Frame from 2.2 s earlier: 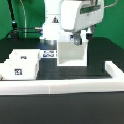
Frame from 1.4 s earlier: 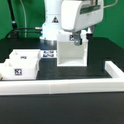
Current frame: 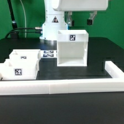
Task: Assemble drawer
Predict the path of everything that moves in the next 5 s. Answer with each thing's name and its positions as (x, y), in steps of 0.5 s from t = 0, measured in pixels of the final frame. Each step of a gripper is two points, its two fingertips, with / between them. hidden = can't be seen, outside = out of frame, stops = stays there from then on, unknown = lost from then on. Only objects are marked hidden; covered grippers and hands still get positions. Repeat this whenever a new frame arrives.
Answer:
white drawer housing: (73, 48) (73, 48) (73, 48) (73, 48) (73, 48) (73, 48) (74, 50) (78, 54) (79, 57) (80, 59) (82, 61)
gripper: (73, 26)/(88, 25) (73, 28)/(90, 27) (73, 30)/(90, 29) (76, 34)/(93, 34) (81, 36)/(91, 35) (85, 36)/(86, 36) (86, 36)/(87, 36) (92, 40)/(93, 40) (93, 41)/(94, 41) (95, 44)/(96, 44) (99, 45)/(100, 45)

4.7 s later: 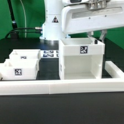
white drawer housing: (82, 62) (83, 61) (83, 60) (87, 59) (93, 58) (96, 58) (99, 60) (101, 61) (102, 62) stops
gripper: (98, 46)/(100, 46) (100, 45)/(101, 45) (102, 46)/(104, 46) (102, 45)/(103, 45) (101, 44)/(102, 44) (103, 45)/(103, 46) (106, 49)/(107, 50) (108, 52)/(109, 52) (106, 51)/(113, 52) (104, 49)/(115, 51) (94, 32)/(108, 29)

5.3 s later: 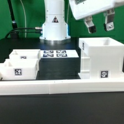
white drawer with knob: (20, 70) (20, 70) (20, 70) (20, 70) (20, 70) (20, 70) (20, 70) (20, 70) (20, 70) (20, 69) (22, 68)
gripper: (92, 32)/(108, 30) (70, 33)/(93, 29) (61, 36)/(84, 32) (43, 44)/(64, 43) (40, 45)/(62, 44) (28, 54)/(48, 53) (25, 65)/(45, 65) (26, 69)/(45, 69) (30, 70)/(41, 70) (35, 70)/(36, 70) (37, 68)/(38, 68)

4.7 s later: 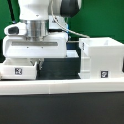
white drawer with knob: (20, 69) (23, 67) (27, 66) (30, 65) (38, 66) (42, 66) (46, 66) (54, 68) (57, 70) (58, 70) (59, 71)
gripper: (35, 70)/(36, 70) (41, 61)/(42, 61) (41, 62)/(42, 62) (39, 62)/(40, 62) (42, 62)/(42, 62) (41, 63)/(42, 62) (42, 63)/(42, 62) (47, 64)/(47, 64) (51, 65)/(51, 65) (52, 66)/(52, 65) (53, 67)/(53, 66)

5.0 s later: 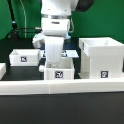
white drawer with knob: (59, 71) (60, 71) (61, 71) (62, 71) (65, 71) (70, 71) (72, 71) (73, 71) (73, 72) (74, 73) (76, 73)
gripper: (53, 67)/(53, 66) (55, 67)/(55, 67) (56, 68)/(56, 68) (57, 68)/(57, 68) (59, 69)/(59, 68) (61, 69)/(61, 68) (65, 69)/(65, 68) (65, 69)/(65, 68) (65, 69)/(65, 69) (66, 70)/(66, 70) (68, 70)/(68, 70)

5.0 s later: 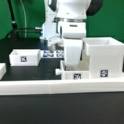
white drawer with knob: (76, 73) (76, 74) (76, 74) (76, 74) (76, 74) (76, 74) (76, 74) (82, 74) (90, 73) (96, 73) (97, 73)
gripper: (68, 70)/(68, 70) (68, 71)/(67, 70) (69, 66)/(68, 60) (55, 60)/(54, 54) (47, 64)/(47, 58) (43, 70)/(43, 63) (49, 75)/(48, 66) (56, 76)/(57, 67) (66, 74)/(67, 66) (72, 74)/(72, 65) (70, 72)/(70, 64)

